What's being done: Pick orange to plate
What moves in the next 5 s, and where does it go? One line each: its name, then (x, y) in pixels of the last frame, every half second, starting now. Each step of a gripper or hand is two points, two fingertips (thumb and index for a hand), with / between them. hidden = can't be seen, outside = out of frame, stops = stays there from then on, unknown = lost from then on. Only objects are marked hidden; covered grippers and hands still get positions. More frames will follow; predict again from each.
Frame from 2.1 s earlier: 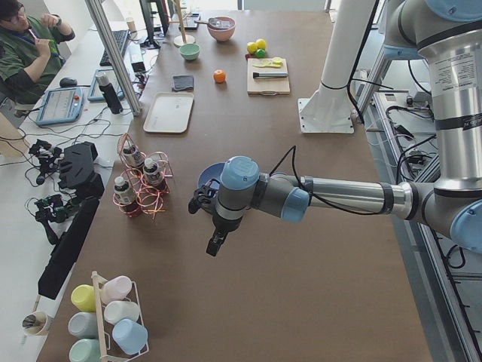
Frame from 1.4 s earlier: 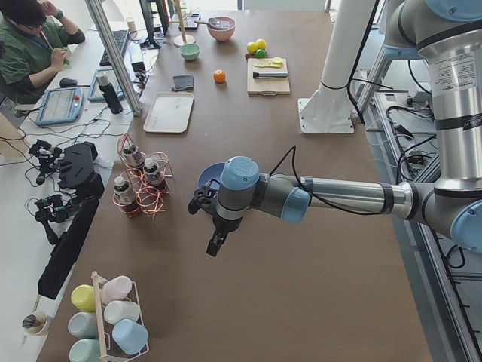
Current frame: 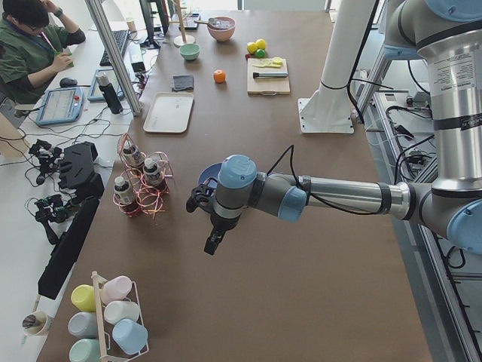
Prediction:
hand on the right: (42, 5)/(38, 2) (43, 5)/(38, 1) (44, 5)/(39, 1) (44, 5)/(40, 1) (45, 5)/(40, 1) (45, 5)/(41, 1) (46, 5)/(41, 1) (46, 6)/(42, 1) (49, 8)/(46, 3) (52, 10)/(50, 4) (45, 12)/(44, 6)
robot's left gripper: (211, 252)/(224, 229) (212, 253)/(225, 230) (209, 251)/(223, 229) (208, 251)/(222, 228) (208, 247)/(221, 225) (205, 248)/(218, 226) (198, 244)/(213, 222) (199, 247)/(215, 225) (202, 234)/(213, 212) (214, 221)/(220, 200) (222, 214)/(225, 194)

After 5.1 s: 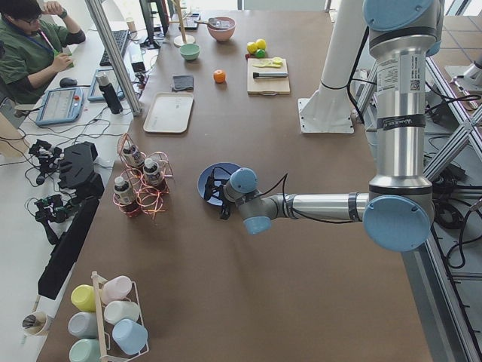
blue plate: (223, 183) (226, 181) (228, 179) (226, 165) (223, 143) (228, 124) (233, 106) (240, 108) stops
hand on the right: (44, 12)/(43, 6) (43, 12)/(42, 6) (42, 13)/(41, 7) (46, 13)/(45, 7) (50, 12)/(48, 7) (48, 9)/(45, 5) (45, 6)/(42, 2) (48, 6)/(41, 2) stops
robot's left gripper: (222, 214)/(226, 194) (222, 214)/(225, 197) (224, 202)/(225, 200) (221, 192)/(222, 191) (212, 162)/(212, 161) (219, 132)/(219, 131) (233, 121)/(233, 121) (241, 125)/(241, 124) (240, 126)/(240, 123) (236, 126)/(237, 112) (229, 127)/(232, 112)
robot's right gripper: outside outside outside outside (235, 0)/outside (227, 15)/(230, 11) (221, 37)/(225, 32) (221, 46)/(225, 41) (219, 52)/(223, 46) (215, 63)/(219, 56) (216, 76)/(220, 68)

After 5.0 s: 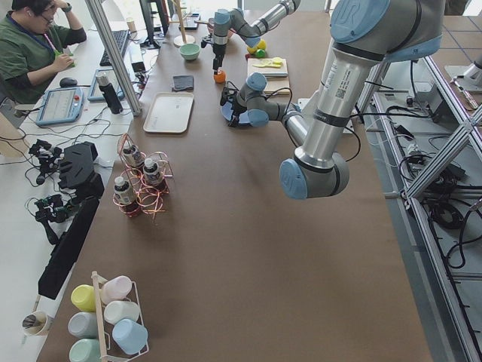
orange: (219, 76) (217, 74) (216, 73) (221, 78) (228, 84) (234, 91) (238, 99) (242, 106) stops
robot's left gripper: (229, 126)/(232, 111) (227, 128)/(230, 113) (228, 128)/(231, 113) (219, 135)/(225, 121) (212, 150)/(221, 136) (208, 166)/(217, 151) (206, 171)/(215, 156) (206, 172)/(215, 156) (206, 172)/(215, 156) (209, 173)/(218, 157) (205, 192)/(217, 176)
robot's right gripper: (215, 75)/(219, 68) (218, 81)/(222, 73) (216, 78)/(219, 72) (217, 75)/(220, 69) (227, 88)/(230, 81) (239, 104)/(241, 96) (241, 110)/(242, 102) (242, 112)/(244, 104) (241, 112)/(244, 102) (234, 80)/(238, 71) (225, 41)/(227, 33)

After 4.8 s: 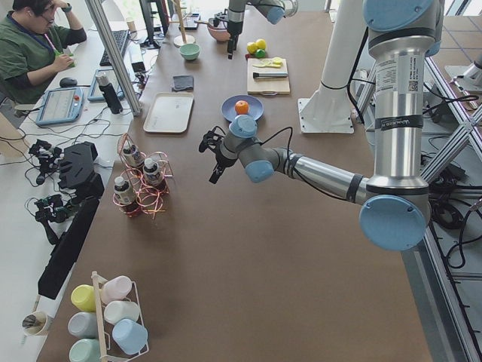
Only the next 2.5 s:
robot's left gripper: (210, 185)/(220, 169) (189, 204)/(204, 188) (186, 230)/(202, 209) (208, 255)/(221, 231) stops
robot's right gripper: (228, 54)/(231, 45) (224, 23)/(224, 15) (236, 2)/outside outside stops

